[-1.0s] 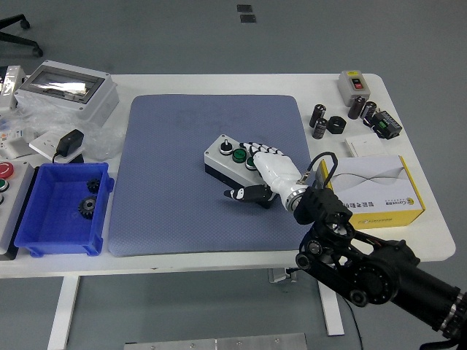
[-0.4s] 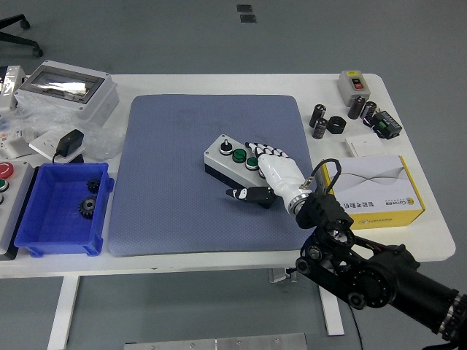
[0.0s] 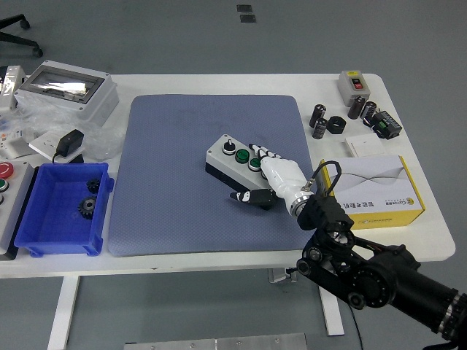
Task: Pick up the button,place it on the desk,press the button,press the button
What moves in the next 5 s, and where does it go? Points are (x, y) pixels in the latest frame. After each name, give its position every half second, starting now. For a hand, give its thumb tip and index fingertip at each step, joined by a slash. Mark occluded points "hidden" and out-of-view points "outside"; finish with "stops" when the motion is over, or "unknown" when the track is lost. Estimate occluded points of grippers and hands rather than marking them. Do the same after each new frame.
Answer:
grey push-button control box: (244, 171) (244, 172) (247, 174) (241, 168) (207, 175) (207, 196) (209, 195) (209, 194) (214, 194) stops
white five-fingered robot hand: (231, 195)/(250, 145) (231, 192)/(252, 141) (242, 193)/(254, 145) (238, 188)/(245, 140) (214, 199)/(202, 147) (216, 217)/(200, 168) (211, 215)/(202, 168) (212, 213)/(201, 169) (216, 213)/(204, 171) (220, 214)/(206, 170) (227, 214)/(207, 168)

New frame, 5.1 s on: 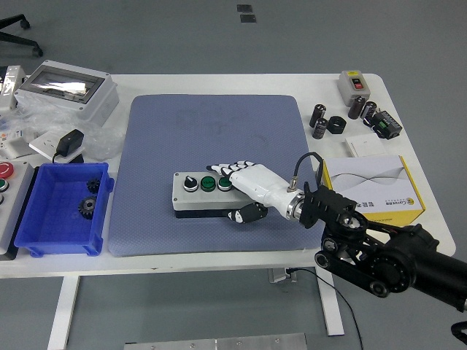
white five-fingered robot hand: (228, 214)/(207, 168) (230, 198)/(212, 155) (271, 182)/(255, 141) (264, 186)/(244, 163) (259, 181)/(242, 177) (260, 187)/(246, 180) (251, 179)/(232, 175) (285, 155)/(272, 129) (331, 154)/(327, 105) (372, 148)/(376, 100) (390, 155)/(390, 110)

